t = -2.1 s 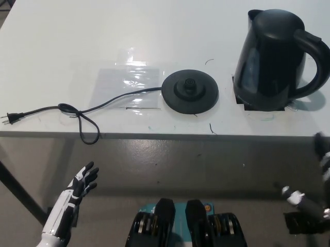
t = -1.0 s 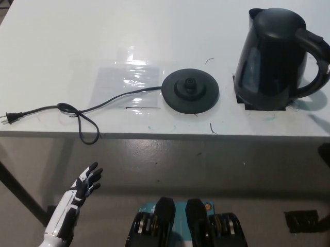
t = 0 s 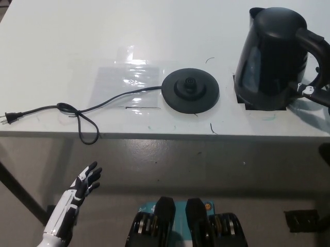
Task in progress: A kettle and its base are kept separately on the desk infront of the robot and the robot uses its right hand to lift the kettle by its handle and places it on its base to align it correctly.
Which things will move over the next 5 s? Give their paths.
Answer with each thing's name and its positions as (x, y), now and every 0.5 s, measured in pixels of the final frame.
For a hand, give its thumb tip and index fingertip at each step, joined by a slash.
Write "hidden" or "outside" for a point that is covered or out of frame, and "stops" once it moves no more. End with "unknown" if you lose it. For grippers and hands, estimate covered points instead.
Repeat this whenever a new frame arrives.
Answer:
black electric kettle: (277, 60) (277, 60) (276, 59) (277, 61) (274, 57) (272, 35) (248, 31) (220, 29) (204, 33) (198, 43) (193, 49)
right robot hand: (290, 84)/(328, 51) (291, 76)/(328, 37) (307, 64)/(319, 40) (316, 61)/(320, 40) (316, 54)/(321, 34) (324, 32)/(328, 9) (297, 30)/(306, 2) (264, 23)/(278, 0) (243, 22)/(256, 0) (235, 30)/(242, 5) (228, 35)/(234, 11)

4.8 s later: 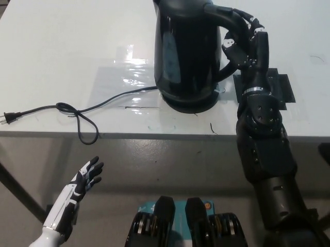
black electric kettle: (193, 48) (193, 50) (193, 51) (196, 51) (196, 50) (199, 52) (205, 56) (203, 57) (195, 57) stops
right robot hand: (229, 34)/(234, 10) (228, 36)/(233, 13) (228, 37)/(233, 14) (230, 38)/(235, 15) (230, 38)/(235, 14) (235, 40)/(240, 16) (242, 47)/(248, 22) (241, 50)/(245, 27) (229, 51)/(233, 27) (221, 52)/(243, 23) (218, 58)/(241, 25)

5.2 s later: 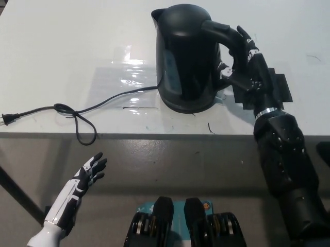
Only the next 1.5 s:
right robot hand: (218, 62)/(239, 27) (246, 39)/(259, 0) (271, 44)/(315, 0) outside

